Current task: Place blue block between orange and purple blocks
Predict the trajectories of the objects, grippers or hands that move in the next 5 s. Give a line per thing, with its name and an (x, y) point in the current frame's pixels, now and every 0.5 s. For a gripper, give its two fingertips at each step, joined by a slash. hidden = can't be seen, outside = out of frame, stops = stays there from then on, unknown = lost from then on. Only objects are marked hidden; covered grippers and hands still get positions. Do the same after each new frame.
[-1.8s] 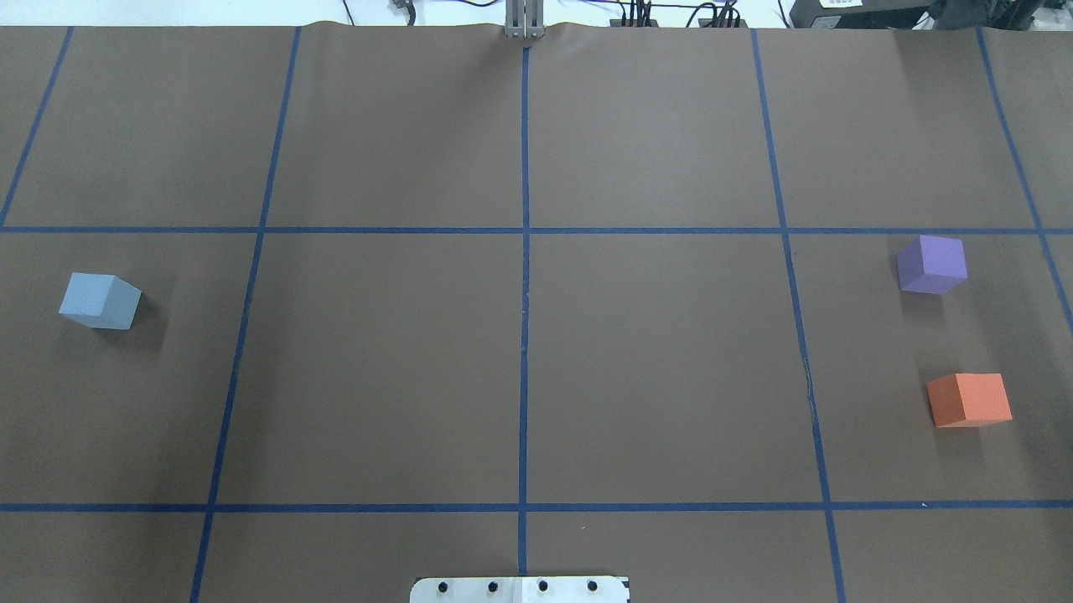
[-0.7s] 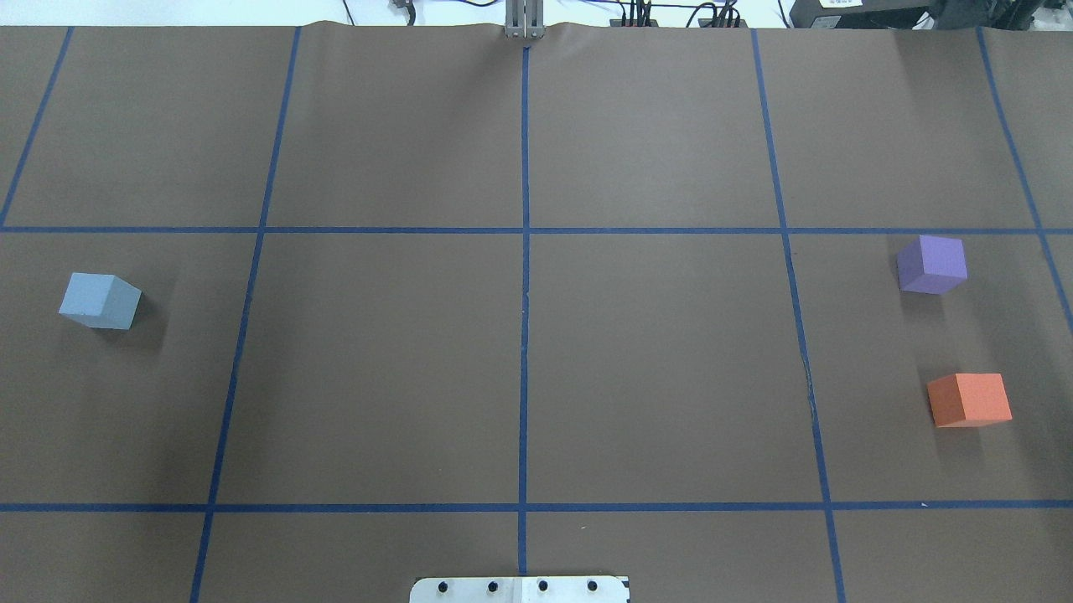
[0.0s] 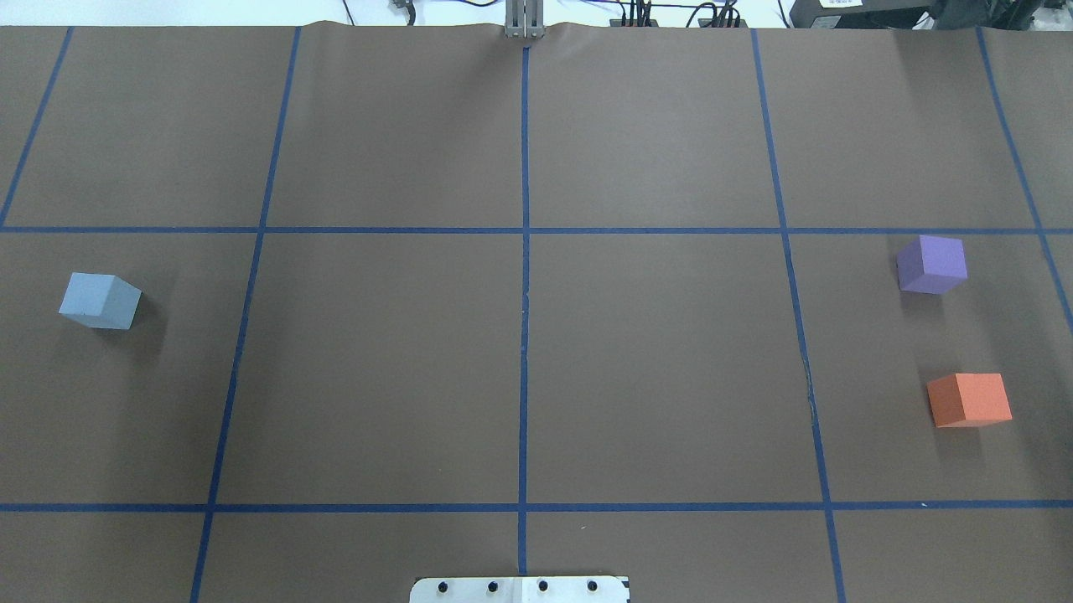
light blue block: (101, 301) (101, 301) (101, 301) (101, 301) (101, 301) (101, 301) (121, 286) (208, 233) (391, 251) (512, 275) (518, 289)
robot's left gripper: outside outside/(9, 217) (32, 248)/(89, 257) (49, 271)/(109, 282) (58, 280)/(117, 291) (76, 295)/(131, 304) (96, 289)/(132, 295) (200, 226)/(238, 231) (392, 244)/(432, 245) (507, 273)/(543, 273) (497, 291)/(545, 292)

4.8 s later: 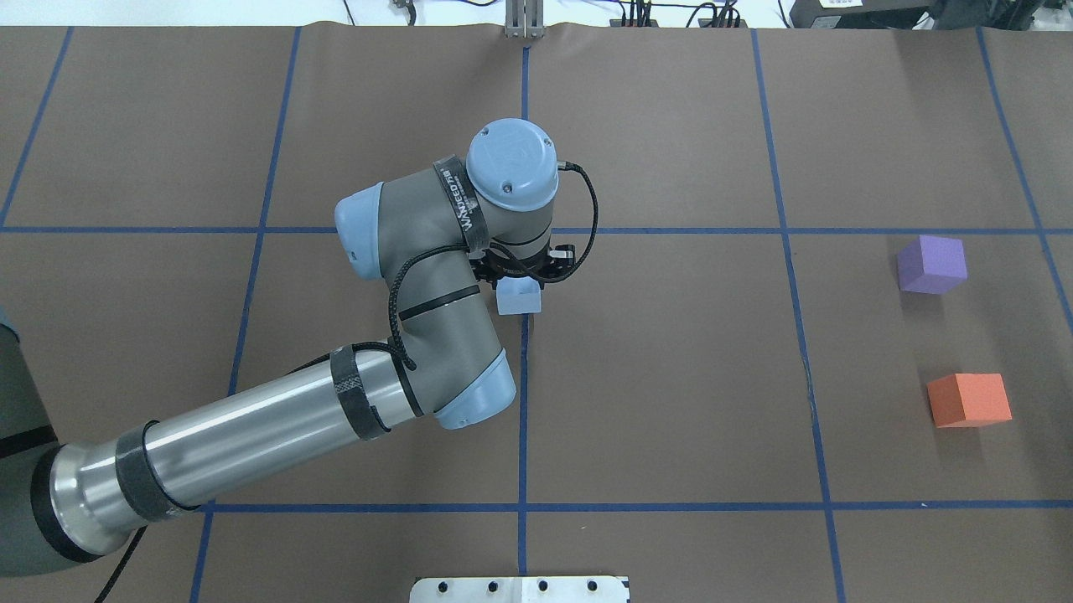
robot's left gripper: (502, 286)/(541, 287) (496, 276)/(561, 277) (395, 202)/(466, 211) (146, 136)/(217, 159) outside outside outside outside stops
robot's right gripper: outside outside outside outside (985, 114)/(1033, 103) (794, 105)/(857, 104) (605, 189)/(678, 190) (510, 230)/(579, 231) (494, 261)/(559, 261) (488, 277)/(551, 278) (490, 291)/(551, 292)

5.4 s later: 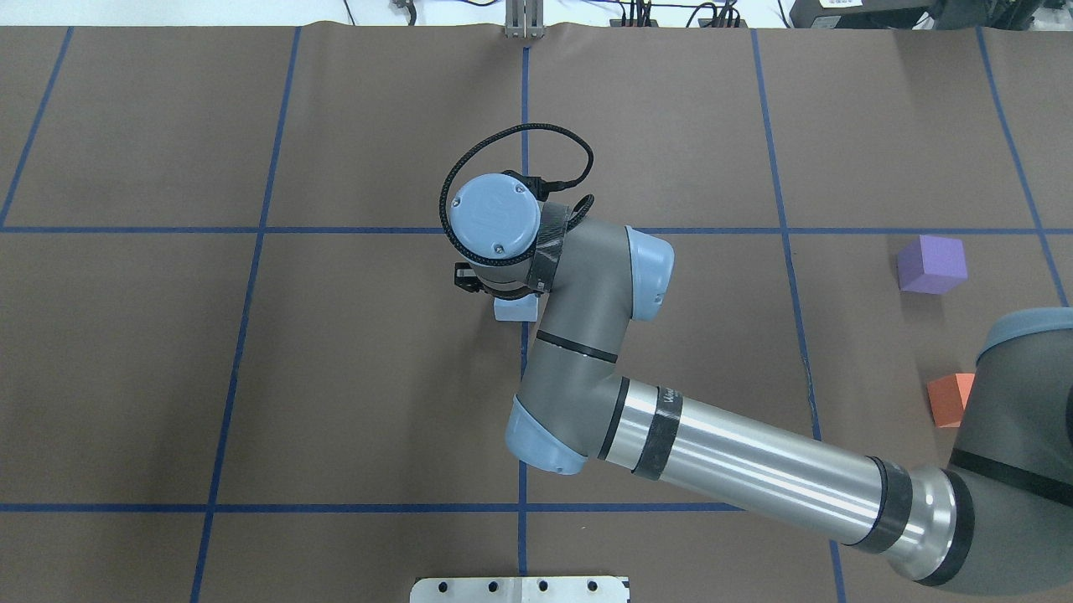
light blue block: (518, 295) (563, 250) (667, 226) (803, 245) (917, 275) (936, 290) (964, 316) (960, 319) (955, 322) stops
robot's right gripper: (496, 289)/(539, 289) (545, 242)/(583, 241) (690, 213)/(730, 209) (818, 233)/(856, 228) (912, 271)/(950, 264) (957, 301)/(995, 296) (959, 309)/(996, 304) (949, 305)/(990, 299) (934, 299)/(1002, 289) (980, 264)/(1047, 252) outside

